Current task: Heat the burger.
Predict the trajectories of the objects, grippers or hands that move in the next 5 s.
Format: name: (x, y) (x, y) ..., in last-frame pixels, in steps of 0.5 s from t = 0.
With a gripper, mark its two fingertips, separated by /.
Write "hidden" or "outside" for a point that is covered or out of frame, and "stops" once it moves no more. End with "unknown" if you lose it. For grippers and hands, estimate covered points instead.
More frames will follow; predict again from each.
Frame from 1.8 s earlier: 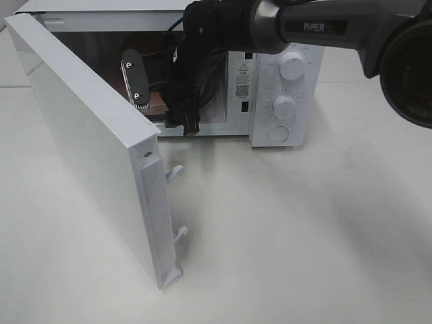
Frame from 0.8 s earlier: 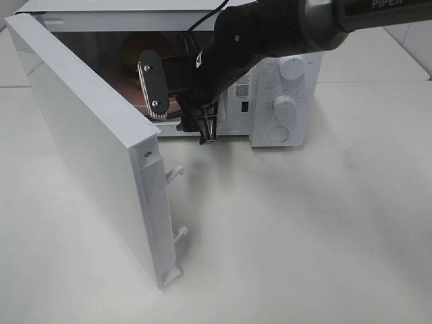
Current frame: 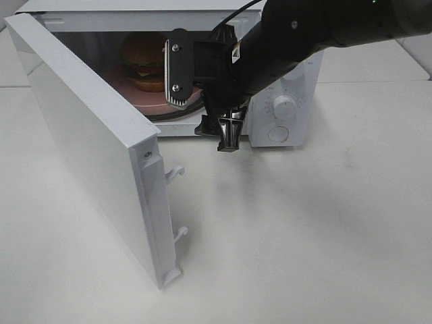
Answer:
right gripper: (197, 130)/(196, 106) (221, 142)/(222, 124) (244, 153)/(247, 141) (274, 167)/(278, 160) (329, 191)/(330, 184) (383, 215)/(383, 209) (416, 229)/(414, 223) outside outside outside outside

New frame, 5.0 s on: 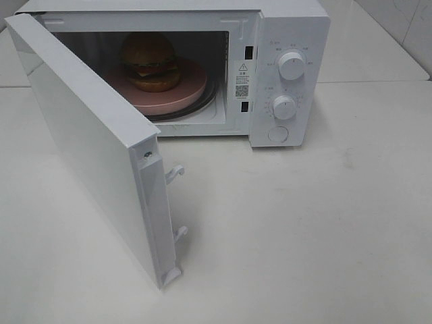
white microwave door: (97, 143) (97, 143) (97, 143) (97, 143) (97, 143) (97, 143) (97, 143) (118, 126) (137, 103) (142, 88) (142, 86)
left gripper: outside outside outside outside outside outside (1, 115)/(4, 122) (70, 111)/(73, 117) (144, 103)/(147, 109) (188, 88)/(191, 94) (211, 73)/(214, 77)

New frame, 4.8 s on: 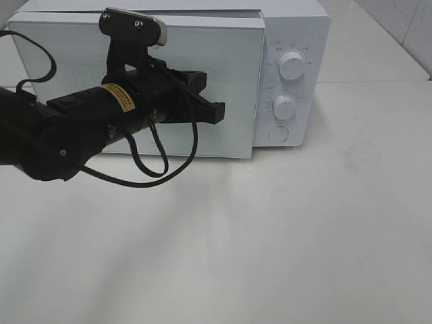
left gripper: (202, 76)/(205, 80) (224, 68)/(227, 73) (240, 63)/(244, 67) (244, 60)/(247, 64) (235, 64)/(238, 68) (204, 86)/(208, 89) (152, 115)/(158, 114) (101, 144)/(108, 140) outside outside outside

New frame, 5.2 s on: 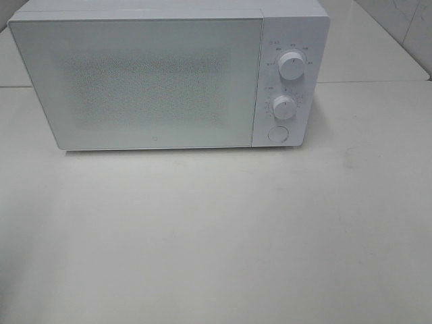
right gripper: outside outside outside outside outside outside outside outside (419, 139)/(423, 128) (400, 133)/(404, 123) (363, 135)/(379, 130)

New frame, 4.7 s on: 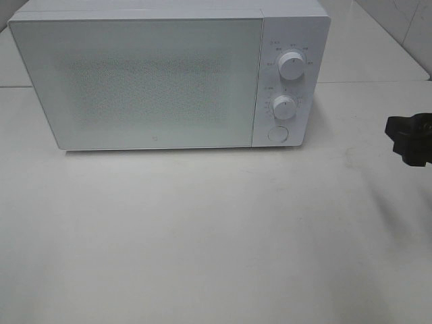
right gripper: (387, 128)/(391, 119) (348, 139)/(370, 137) (315, 154)/(348, 153) (288, 160)/(328, 160) (282, 128)/(323, 128) (274, 121)/(316, 121) (267, 113)/(310, 113) (259, 105)/(304, 105) (270, 105)/(297, 105) (272, 105)/(296, 105) (273, 103)/(296, 109)

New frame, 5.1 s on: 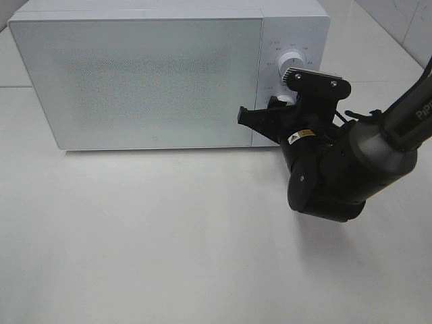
right gripper: (273, 103)/(296, 109) (278, 97)/(290, 117) (283, 96)/(285, 118) (286, 95)/(280, 120) (280, 93)/(278, 128) (274, 90)/(276, 137) (268, 98)/(275, 137) (266, 139)/(276, 141) (272, 178)/(281, 156) (289, 203)/(291, 187) (300, 221)/(296, 209)

